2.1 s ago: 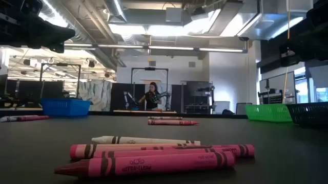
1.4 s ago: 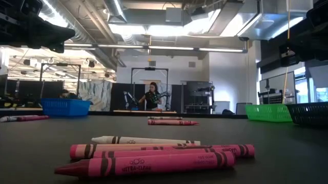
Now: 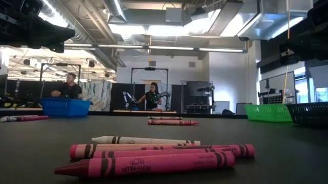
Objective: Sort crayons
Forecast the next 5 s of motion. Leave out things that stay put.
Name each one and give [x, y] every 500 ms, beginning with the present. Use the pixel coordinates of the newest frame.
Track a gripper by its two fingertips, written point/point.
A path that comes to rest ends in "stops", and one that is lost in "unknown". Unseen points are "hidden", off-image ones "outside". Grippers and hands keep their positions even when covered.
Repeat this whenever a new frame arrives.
left gripper: [75, 32]/[74, 35] [77, 26]/[76, 29] [79, 20]/[78, 23] [88, 22]/[87, 25] [96, 28]/[95, 31] [98, 29]/[97, 32] [99, 31]/[97, 34] [99, 33]/[98, 36] [100, 35]/[99, 39] stops
right gripper: [279, 47]/[281, 50] [270, 44]/[271, 47] [260, 42]/[261, 44] [243, 53]/[245, 55] [213, 55]/[215, 58] [187, 65]/[189, 69] [169, 76]/[171, 79] [169, 92]/[172, 95] [172, 112]/[176, 115] [173, 118]/[179, 120] [174, 120]/[180, 122]

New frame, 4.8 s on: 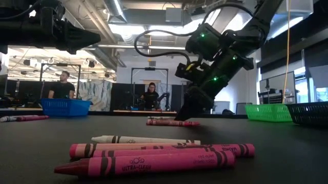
olive green crayon: [167, 121] [167, 121] [171, 108] [202, 84] [231, 88] [260, 91] [267, 100] [267, 107] hidden hidden hidden
right gripper: [174, 120]/[180, 122] [175, 120]/[180, 122] [182, 109]/[186, 110] [212, 81]/[216, 83] [237, 85]/[241, 87] [262, 90]/[266, 91] [266, 99]/[270, 100] [265, 106]/[271, 107] [251, 99]/[259, 101] [220, 83]/[225, 86] [194, 80]/[198, 84]

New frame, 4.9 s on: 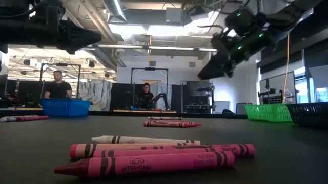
gray-green crayon: [165, 118] [165, 118] [165, 118] [165, 118] [168, 118] [176, 106] [195, 96] [220, 92] [245, 88] hidden hidden
right gripper: [197, 76]/[201, 80] [181, 99]/[185, 102] [173, 115]/[177, 117] [174, 118]/[179, 121] [174, 119]/[178, 121] [180, 107]/[184, 109] [199, 97]/[203, 98] [224, 92]/[228, 93] [249, 87]/[253, 87] [258, 95]/[263, 95] [263, 106]/[269, 106]

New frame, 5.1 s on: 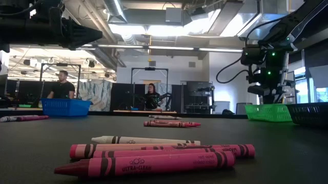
light green crayon: [167, 118] [167, 118] [167, 118] [167, 118] [167, 118] [167, 118] [167, 118] [176, 116] [184, 115] [190, 116] [191, 119]
red-violet crayon: [147, 165] [147, 165] [147, 165] [147, 165] [147, 165] [147, 165] [147, 165] [148, 167] [149, 169] stops
left gripper: [102, 33]/[101, 37] [102, 33]/[101, 37] [102, 27]/[101, 31] [101, 25]/[100, 29] [101, 26]/[100, 29] [101, 26]/[100, 29] [101, 26]/[100, 29] [101, 24]/[100, 28] [101, 23]/[100, 26] stops
right gripper: [264, 108]/[270, 108] [253, 99]/[260, 100] [229, 90]/[234, 92] [200, 98]/[204, 100] [176, 105]/[180, 107] [173, 116]/[176, 118] [177, 118]/[180, 120] [186, 114]/[189, 116] [195, 110]/[198, 112] [196, 109]/[199, 110] [186, 111]/[190, 112]

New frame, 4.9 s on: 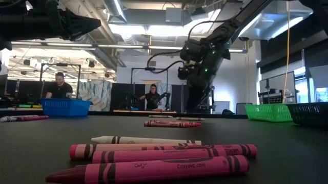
light green crayon: [191, 119] [191, 119] [194, 112] [214, 82] [241, 79] [259, 90] [265, 101] [266, 106] hidden hidden hidden
right gripper: [186, 110]/[190, 111] [187, 115]/[191, 116] [192, 113]/[195, 114] [211, 81]/[215, 82] [238, 78]/[242, 79] [255, 90]/[259, 91] [260, 101]/[264, 102] [261, 108]/[267, 109] [258, 104]/[265, 105] [237, 92]/[243, 93] [204, 92]/[209, 94]

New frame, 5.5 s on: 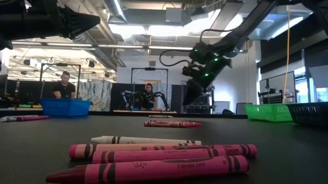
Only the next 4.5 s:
pale green crayon: [161, 117] [161, 117] [161, 117] [162, 116] [177, 117] [197, 118] [199, 118] [191, 118] [183, 118] [178, 118]
left gripper: [100, 18]/[99, 22] [100, 18]/[99, 21] [100, 17]/[99, 21] [100, 18]/[99, 21] [108, 28]/[107, 31] [121, 46]/[120, 49] [127, 53]/[126, 56] stops
right gripper: [182, 104]/[186, 105] [175, 109]/[179, 110] [168, 114]/[172, 116] [169, 115]/[173, 117] [176, 102]/[179, 104] [198, 106]/[202, 107] [205, 114]/[210, 115] [195, 113]/[200, 114] [185, 114]/[191, 115] [176, 116]/[181, 119]

